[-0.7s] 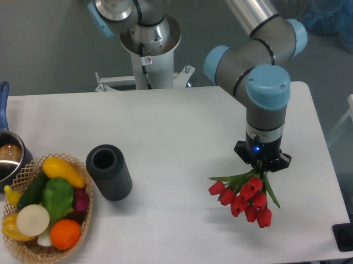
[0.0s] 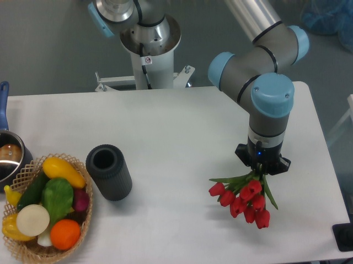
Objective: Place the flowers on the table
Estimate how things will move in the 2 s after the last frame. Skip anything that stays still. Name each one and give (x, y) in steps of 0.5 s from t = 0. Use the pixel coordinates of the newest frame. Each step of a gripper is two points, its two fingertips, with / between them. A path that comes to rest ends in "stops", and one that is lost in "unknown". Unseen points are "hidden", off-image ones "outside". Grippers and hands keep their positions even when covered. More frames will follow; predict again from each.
red tulip bouquet: (246, 197) (233, 197) (217, 197) (215, 198) (213, 199)
gripper: (263, 174)/(260, 174) (249, 175)/(247, 174) (232, 177)/(225, 173) (246, 181)/(217, 168) (269, 174)/(238, 163)

